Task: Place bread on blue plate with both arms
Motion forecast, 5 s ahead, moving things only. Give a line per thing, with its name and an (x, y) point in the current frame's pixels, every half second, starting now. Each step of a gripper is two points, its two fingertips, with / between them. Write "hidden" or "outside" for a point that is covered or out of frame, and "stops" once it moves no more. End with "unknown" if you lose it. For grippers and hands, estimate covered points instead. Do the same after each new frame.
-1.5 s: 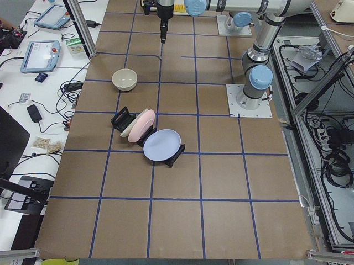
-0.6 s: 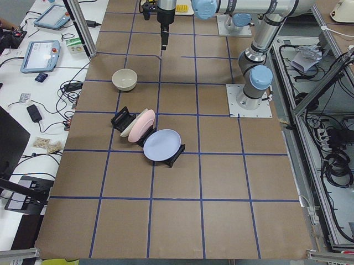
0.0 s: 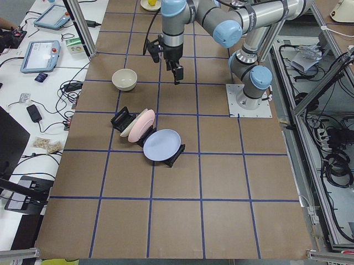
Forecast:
blue plate: (162, 145) (162, 145) (162, 145) (162, 145) (162, 145) (162, 145) (163, 144) (164, 144) (166, 139) (176, 118) (181, 97)
yellow ridged bread: hidden hidden (179, 8) (179, 8) (179, 8) hidden hidden hidden (159, 2) stops
left gripper: (176, 84)/(181, 79) (178, 115)/(183, 111) (180, 146)/(184, 142) (179, 163)/(184, 159) (176, 165)/(181, 160) (176, 162)/(179, 159) (176, 160)/(179, 158) (177, 158)/(180, 156) (179, 152)/(182, 149) (187, 131)/(190, 128) (190, 110)/(192, 108)
right gripper: outside outside (179, 10)/(179, 6) (179, 10)/(179, 6) (180, 10)/(180, 7) outside outside outside (161, 5)/(161, 1) stops

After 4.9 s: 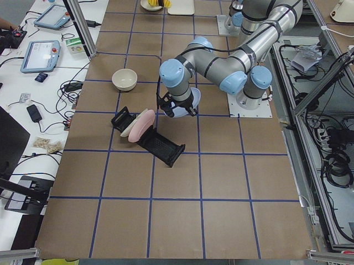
blue plate: (183, 103) (174, 83) (165, 62) (162, 53) (164, 54) stops
yellow ridged bread: (160, 2) (160, 3) (160, 3) (160, 4) (159, 6) (159, 12) (162, 27) (165, 42) (166, 51) stops
left gripper: (193, 115)/(195, 113) (183, 95)/(185, 93) (173, 75)/(174, 73) (168, 65)/(170, 64) (168, 65)/(170, 64) (168, 63)/(170, 62) (168, 55)/(169, 53) (167, 47)/(168, 44) (167, 43)/(167, 40) stops
right gripper: (161, 6)/(161, 2) (161, 6)/(161, 2) (161, 7)/(161, 3) (161, 8)/(161, 4) (160, 10)/(160, 6) (160, 16)/(160, 11) (163, 31)/(163, 26) (166, 46)/(166, 41) (167, 54)/(167, 50) (167, 56)/(167, 52) (163, 46)/(163, 42)

